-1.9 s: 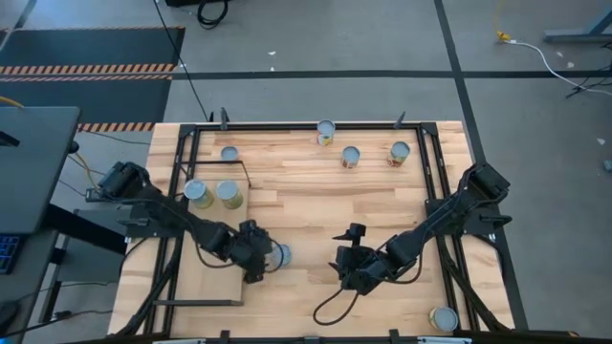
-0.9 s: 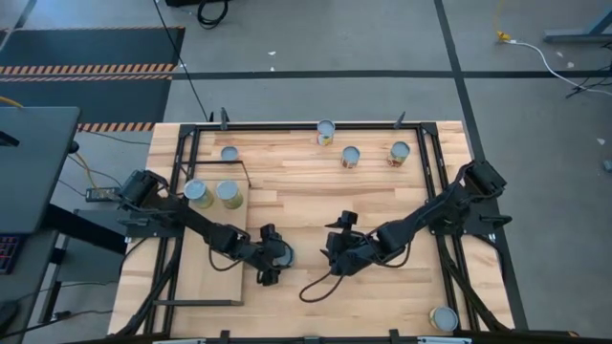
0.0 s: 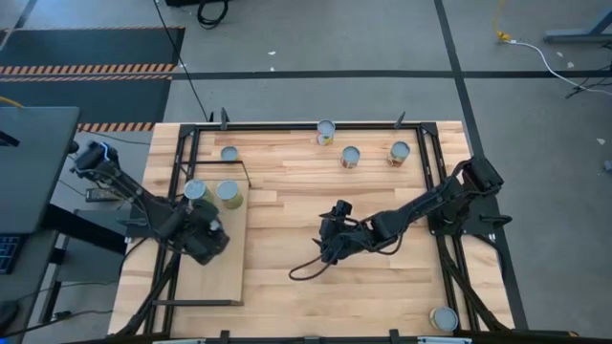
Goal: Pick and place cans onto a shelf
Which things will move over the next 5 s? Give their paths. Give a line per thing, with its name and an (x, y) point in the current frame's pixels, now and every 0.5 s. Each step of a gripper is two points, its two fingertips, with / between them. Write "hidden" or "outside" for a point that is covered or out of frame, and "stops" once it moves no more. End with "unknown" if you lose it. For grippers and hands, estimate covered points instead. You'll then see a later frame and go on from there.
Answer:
short silver-topped can: (212, 227) (200, 227) (199, 227) (199, 227) (199, 227) (198, 227) (197, 227) hidden hidden hidden hidden
robot's left gripper: (207, 223)/(221, 233) (194, 223)/(210, 230) (192, 221)/(209, 230) (190, 222)/(206, 233) (192, 223)/(207, 234) (187, 221)/(205, 234) (219, 221)/(234, 238) (268, 247)/(268, 273) (263, 232)/(263, 257) (264, 216)/(269, 240) (265, 212)/(273, 234)
robot's right gripper: (313, 239)/(320, 216) (316, 246)/(321, 223) (318, 253)/(322, 230) (319, 259)/(323, 236) (318, 265)/(321, 242) (317, 278)/(318, 254) (314, 248)/(316, 223) (320, 195)/(329, 173) (342, 208)/(347, 187) (379, 291)/(379, 266) (442, 324)/(436, 297)

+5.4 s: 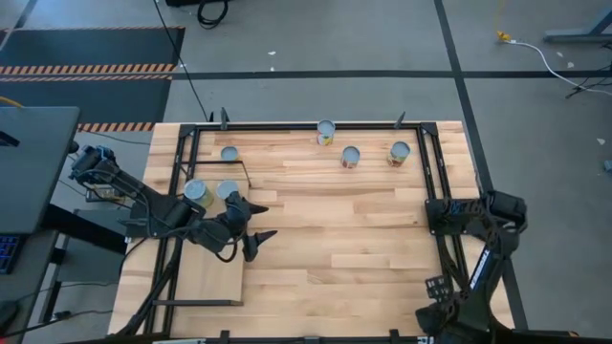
large yellow-labelled can: hidden hidden (331, 272) (322, 269) (322, 269) (322, 269) (317, 264) (310, 256) (303, 249) (300, 250) (300, 257)
robot's left gripper: (269, 210)/(277, 231) (269, 216)/(276, 239) (270, 237)/(272, 262) (279, 250)/(280, 274) (288, 236)/(293, 257) (290, 236)/(294, 258) (289, 250)/(289, 274) (299, 242)/(302, 265) (307, 236)/(309, 258) (308, 240)/(309, 262) (295, 244)/(299, 267)
robot's right gripper: (447, 324)/(437, 298) (383, 305)/(372, 283) (318, 262)/(313, 239) (356, 274)/(352, 251) (334, 265)/(332, 242) (335, 272)/(333, 250) (322, 279)/(320, 256) (311, 261)/(311, 238) stops

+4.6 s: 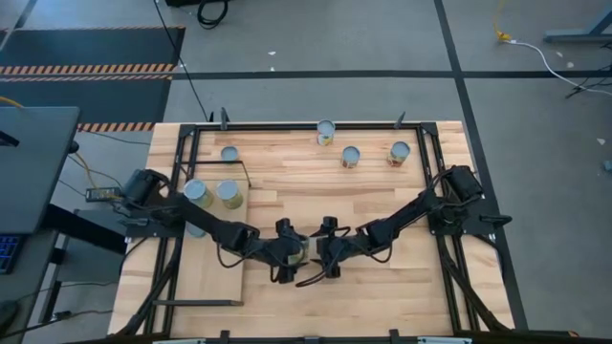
large yellow-labelled can: (300, 250) (299, 259) (299, 259) (299, 259) (299, 258) (299, 253) (298, 252) (294, 251) (262, 241) (228, 234) (217, 241)
robot's left gripper: (307, 240)/(309, 263) (291, 244)/(296, 265) (286, 248)/(289, 268) (288, 248)/(291, 269) (293, 247)/(296, 269) (299, 243)/(301, 265) (304, 243)/(305, 266) (304, 246)/(305, 264) (263, 234)/(264, 253) (227, 221)/(235, 237) (219, 234)/(225, 251)
robot's right gripper: (310, 259)/(310, 237) (312, 258)/(312, 236) (313, 258)/(313, 236) (313, 257)/(313, 235) (313, 257)/(313, 235) (311, 259)/(311, 237) (311, 258)/(310, 236) (314, 257)/(313, 235) (314, 249)/(315, 227) stops

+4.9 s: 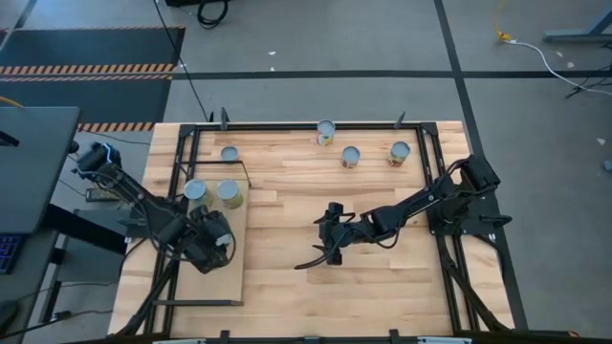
large yellow-labelled can: (221, 239) (203, 251) (190, 253) (189, 256) stops
robot's left gripper: (222, 228)/(228, 245) (205, 241)/(210, 259) (196, 244)/(198, 263) (194, 246)/(197, 266) (193, 246)/(196, 268) (188, 250)/(191, 271) (184, 253)/(187, 271) (186, 246)/(190, 264) (182, 248)/(186, 267) stops
robot's right gripper: (313, 245)/(314, 223) (311, 248)/(313, 226) (303, 257)/(307, 235) (304, 265)/(307, 243) (306, 269)/(308, 247) stops

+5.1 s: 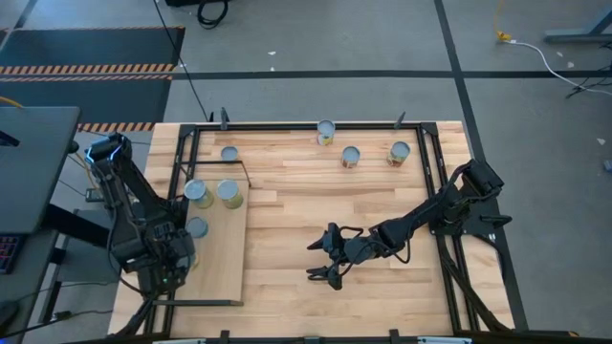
robot's left gripper: (181, 250)/(185, 270) (183, 250)/(186, 269) (183, 248)/(188, 269) (182, 248)/(187, 270) (208, 201)/(222, 219) (214, 131)/(233, 134) (222, 142)/(239, 145) (225, 154)/(242, 155) (239, 157)/(250, 161) (248, 157)/(248, 158) (265, 141)/(265, 141)
robot's right gripper: (306, 271)/(308, 249) (308, 275)/(308, 252) (308, 277)/(309, 254) (308, 277)/(309, 254) (298, 252)/(300, 230) (294, 233)/(295, 211) (296, 238)/(294, 215) (300, 240)/(298, 218) (299, 234)/(299, 212) (301, 227)/(301, 205) (301, 215)/(304, 193)

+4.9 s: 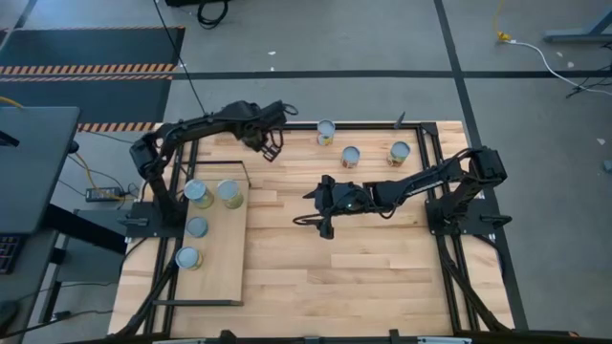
robot's left gripper: (259, 145)/(259, 145) (281, 152)/(281, 153) (269, 215)/(269, 216) (247, 247)/(247, 248) (229, 240)/(229, 240) (236, 238)/(237, 238) (235, 236)/(235, 236) (234, 233)/(237, 239) (212, 227)/(217, 236) (194, 226)/(199, 231) (194, 228)/(194, 228)
robot's right gripper: (302, 219)/(303, 197) (301, 211)/(305, 189) (302, 213)/(306, 190) (304, 222)/(306, 200) (310, 237)/(310, 215) (314, 243)/(313, 220) (317, 247)/(314, 225) (324, 252)/(321, 230) (327, 259)/(323, 237) (324, 254)/(322, 232) (319, 248)/(318, 226)

